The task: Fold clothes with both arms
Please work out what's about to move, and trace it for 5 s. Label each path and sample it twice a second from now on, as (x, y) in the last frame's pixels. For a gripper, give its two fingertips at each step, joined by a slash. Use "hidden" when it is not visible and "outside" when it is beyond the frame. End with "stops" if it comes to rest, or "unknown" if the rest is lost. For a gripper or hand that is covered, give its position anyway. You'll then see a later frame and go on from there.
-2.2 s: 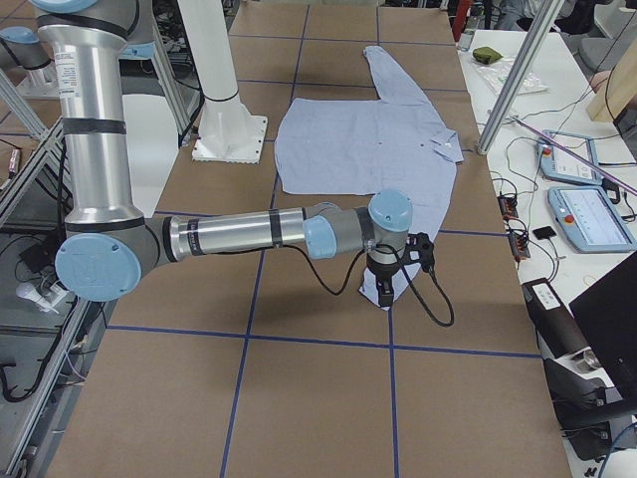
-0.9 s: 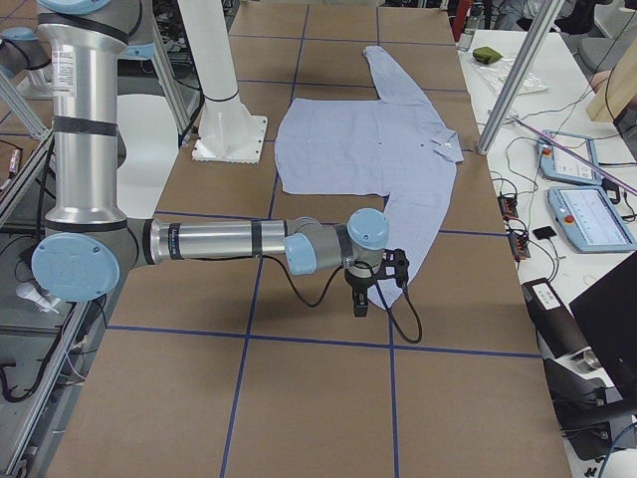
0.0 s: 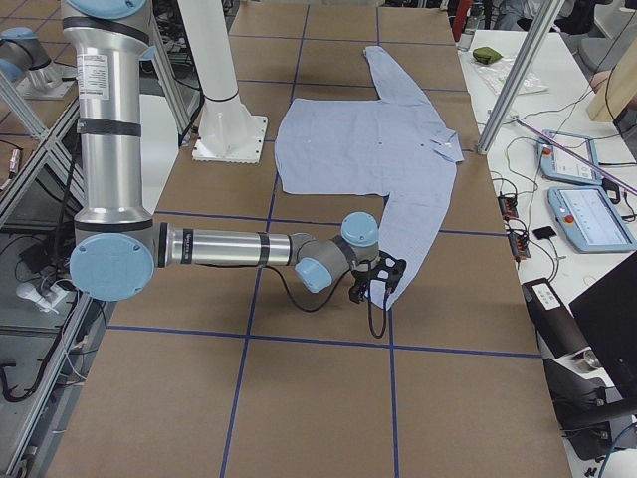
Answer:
light blue shirt: (380, 158) (380, 158) (380, 158) (380, 158) (380, 157) (378, 152) (376, 148) (373, 145) (371, 142) stops
robot's left gripper: outside outside outside outside outside outside outside outside outside (375, 0)/(370, 8) (379, 26)/(376, 34)
robot's right gripper: (374, 275)/(361, 299) (377, 276)/(364, 297) (372, 285)/(360, 303) (368, 290)/(366, 292) (372, 272)/(372, 272) (402, 208)/(402, 208) (409, 145)/(409, 145) (402, 107)/(402, 107) (394, 99)/(394, 99) (396, 91)/(389, 100) (395, 82)/(381, 99)

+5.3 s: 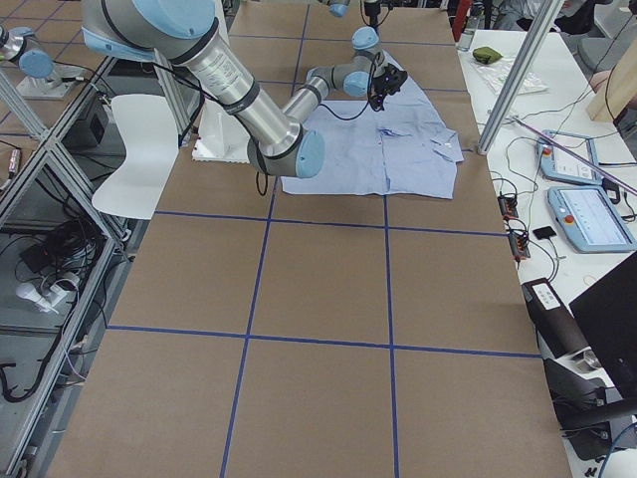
robot's left gripper: (375, 36)/(374, 44) (369, 45)/(369, 50) (368, 48)/(368, 49) (374, 49)/(374, 49) (388, 75)/(388, 75) (386, 106)/(386, 106) (394, 126)/(394, 126) (386, 137)/(387, 137) (374, 122)/(381, 124) (358, 98)/(361, 99) (357, 93)/(360, 94)
robot's right gripper: (398, 92)/(383, 110) (396, 99)/(382, 117) (396, 98)/(382, 117) (398, 100)/(383, 119) (399, 119)/(385, 139) (396, 149)/(383, 172) (392, 173)/(381, 196) (390, 176)/(380, 199) (375, 169)/(362, 191) (326, 157)/(312, 175) (295, 168)/(279, 182)

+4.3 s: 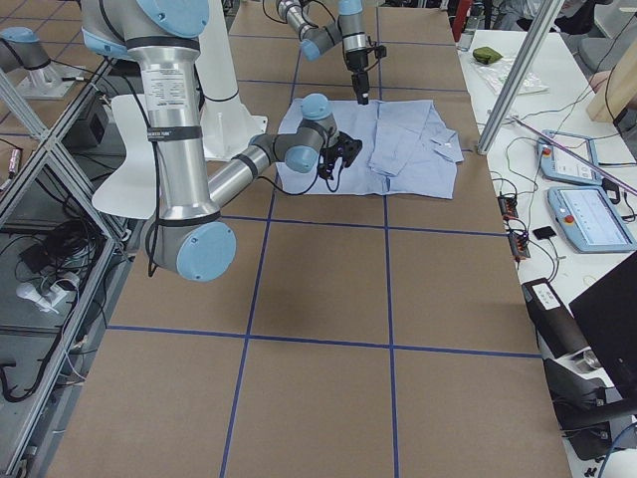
robot's left gripper: (361, 105)/(366, 105) (356, 93)/(359, 94) (357, 93)/(360, 94) (357, 94)/(360, 95) (357, 94)/(360, 96) (357, 95)/(360, 96) (355, 93)/(359, 95) (331, 90)/(335, 95) (307, 91)/(312, 97) (298, 95)/(302, 101) (296, 96)/(300, 103)
robot's right gripper: (345, 158)/(331, 178) (299, 164)/(283, 179) (294, 174)/(278, 187) (294, 179)/(279, 191) (293, 183)/(280, 194) (291, 187)/(282, 195) (288, 189)/(287, 189) stops

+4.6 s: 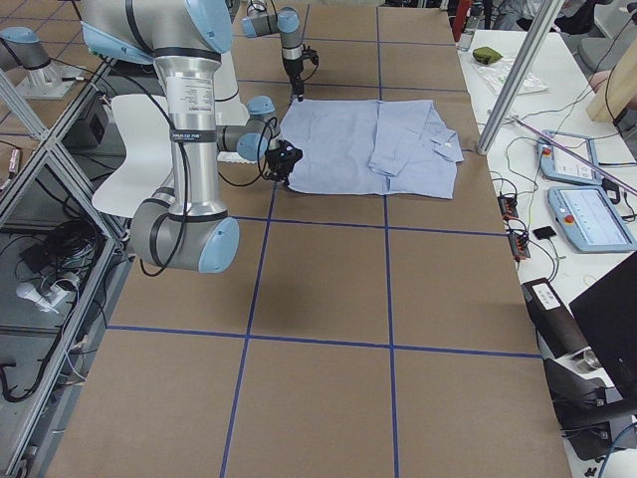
light blue shirt: (367, 148) (367, 148) (367, 148) (367, 148) (367, 147) (366, 144) (364, 142) (369, 140) (374, 139) (379, 139) (383, 139)
robot's left gripper: (297, 95)/(301, 102) (296, 96)/(300, 103) (297, 97)/(300, 103) (298, 100)/(298, 101) (297, 95)/(297, 95) (292, 86)/(293, 86) (303, 76)/(303, 76) (316, 62)/(316, 62) (327, 51)/(327, 51) (339, 53)/(339, 53) (347, 51)/(347, 51)
robot's right gripper: (287, 185)/(287, 185) (287, 184)/(287, 184) (287, 184)/(287, 184) (287, 183)/(287, 183) (286, 180)/(286, 180) (278, 170)/(278, 170) (286, 157)/(286, 158) (298, 144)/(298, 144) (310, 136)/(310, 136) (319, 132)/(319, 133) (326, 132)/(326, 132)

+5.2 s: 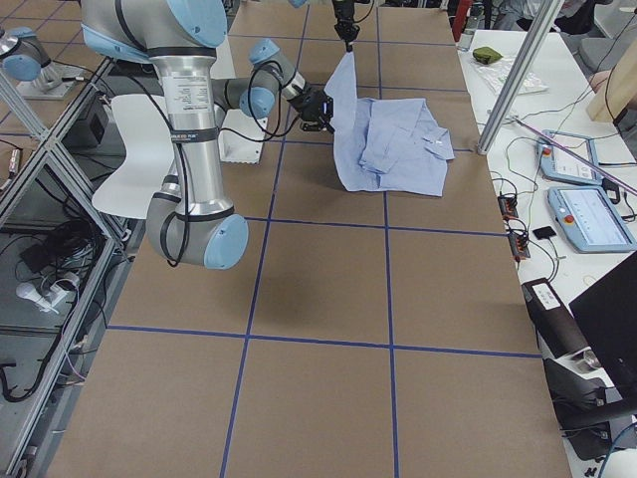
light blue shirt: (385, 139) (390, 142) (395, 144) (399, 145) stops
robot's left gripper: (350, 52)/(350, 53) (369, 63)/(369, 63) (391, 69)/(391, 69) (408, 77)/(408, 77) (419, 86)/(419, 86) (424, 89)/(424, 89) (423, 89)/(424, 89) (423, 87)/(425, 87) (420, 84)/(422, 85) stops
robot's right gripper: (333, 132)/(333, 133) (365, 142)/(365, 142) (393, 152)/(392, 153) (415, 164)/(414, 164) (421, 171)/(420, 171) (426, 178)/(426, 178) (433, 174)/(424, 182) (421, 163)/(412, 173) (374, 171)/(362, 183) (369, 176)/(355, 188) (370, 181)/(357, 191)

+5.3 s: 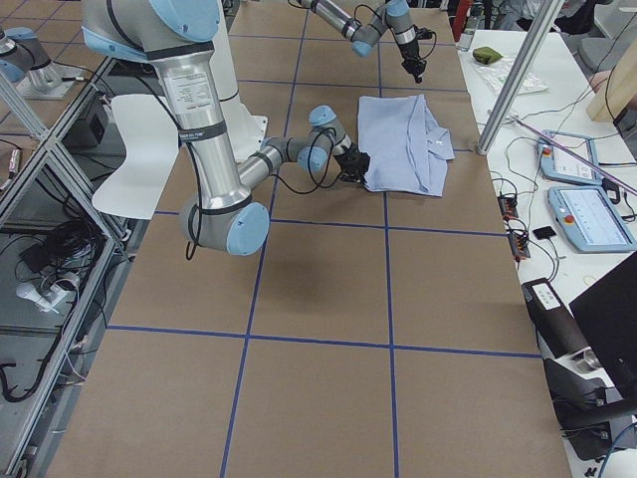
light blue shirt: (402, 146) (375, 154) (349, 162) (325, 167) (314, 169) (314, 169) (314, 169) (314, 169) (316, 169) (323, 165) (343, 156)
robot's left gripper: (418, 83)/(420, 83) (418, 82)/(420, 83) (414, 80)/(415, 80) (392, 78)/(394, 78) (353, 89)/(357, 89) (331, 110)/(336, 112) (326, 116)/(331, 119) (326, 118)/(331, 120) (328, 119)/(330, 120) (343, 113)/(344, 113) (397, 109)/(397, 109)
robot's right gripper: (366, 182)/(363, 185) (354, 174)/(354, 175) (284, 162)/(284, 163) (238, 162)/(231, 165) (282, 138)/(261, 148) (338, 137)/(318, 151) (350, 146)/(331, 161) (350, 151)/(331, 165) stops

